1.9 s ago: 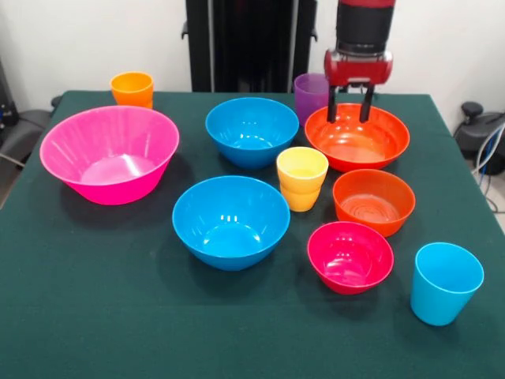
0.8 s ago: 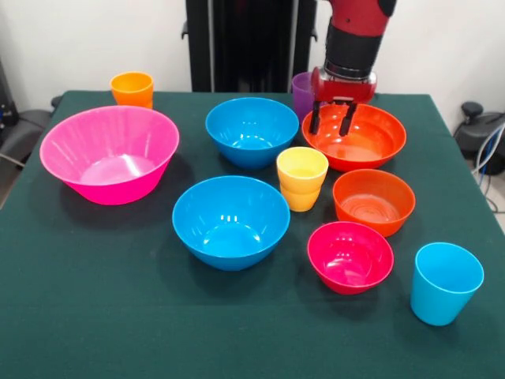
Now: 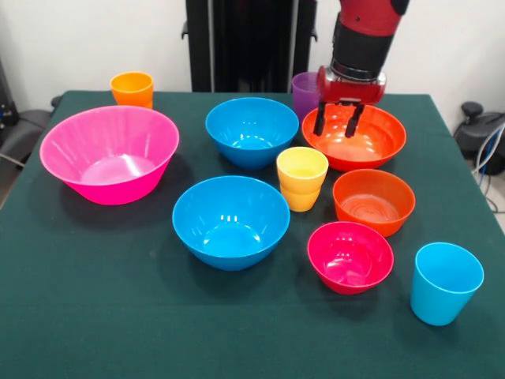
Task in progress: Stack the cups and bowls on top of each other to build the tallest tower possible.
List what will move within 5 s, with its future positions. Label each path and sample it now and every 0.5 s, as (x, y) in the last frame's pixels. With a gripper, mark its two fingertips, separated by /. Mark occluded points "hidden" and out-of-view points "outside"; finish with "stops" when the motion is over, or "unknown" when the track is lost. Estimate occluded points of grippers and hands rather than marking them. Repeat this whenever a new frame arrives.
yellow cup: (301, 178) (301, 178) (296, 181) (297, 180) (282, 186) (269, 186) (270, 185) (273, 186) (269, 186) (263, 186) (253, 186)
gripper: (348, 136)/(325, 134) (358, 143)/(333, 142) (358, 174)/(332, 172) (333, 204)/(305, 202) (314, 207)/(288, 204) (308, 195)/(282, 191) (306, 172)/(281, 167) (293, 158)/(268, 152) (270, 159)/(245, 152) (276, 169)/(251, 163) (271, 165)/(246, 157)

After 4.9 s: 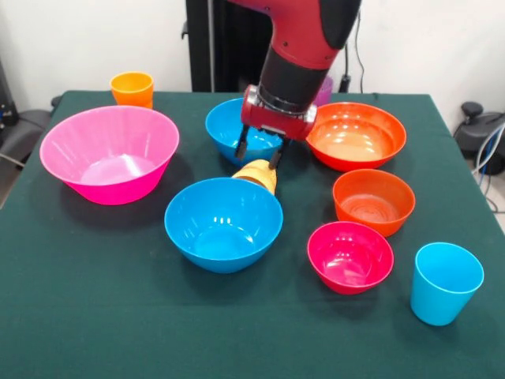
gripper: (271, 166)/(246, 158) (283, 145)/(258, 136) (280, 147)/(255, 138) (269, 151)/(244, 141) (291, 137)/(265, 127) (323, 100)/(296, 90) (240, 19)/(213, 6) (140, 8)/outside (128, 50)/(104, 37) (155, 83)/(131, 71) (172, 103)/(150, 93)

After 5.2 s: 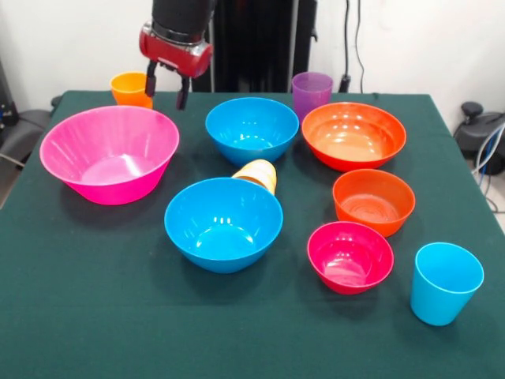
orange cup: (133, 96) (133, 96) (133, 96) (133, 96) (133, 96) (133, 96) (133, 96) (134, 96) (139, 97) (148, 96) (151, 94)
gripper: (175, 106)/(153, 96) (184, 111)/(163, 102) (188, 103)/(166, 93) (185, 86)/(162, 75) (168, 82)/(146, 69) (151, 82)/(130, 69) (127, 89)/(108, 76) (124, 98)/(106, 85) (135, 109)/(117, 98) (148, 115)/(130, 104) (163, 107)/(143, 96)

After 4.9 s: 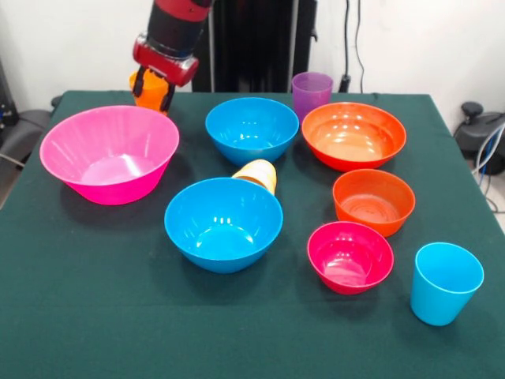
gripper: (162, 109)/(142, 98) (157, 93)/(135, 81) (145, 69)/(125, 54) (151, 63)/(133, 48) (165, 63)/(150, 48) (174, 67)/(160, 52) (184, 83)/(170, 70) (192, 93)/(177, 80) (198, 94)/(183, 82) (206, 92)/(190, 79) (200, 78)/(184, 65)

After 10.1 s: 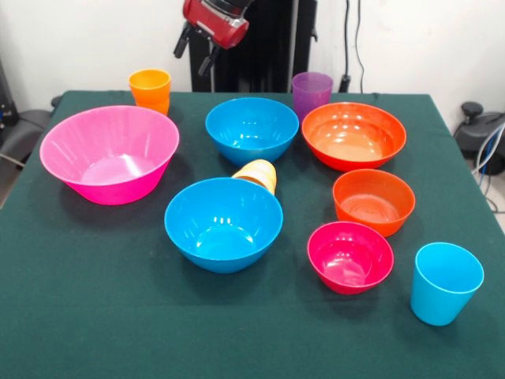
gripper: (200, 73)/(182, 59) (200, 73)/(182, 60) (199, 73)/(181, 59) (194, 73)/(176, 59) (182, 76)/(165, 62) (181, 81)/(164, 67) (181, 83)/(163, 69) (183, 86)/(165, 71) (185, 87)/(167, 73) (188, 95)/(170, 82) (190, 105)/(171, 93)

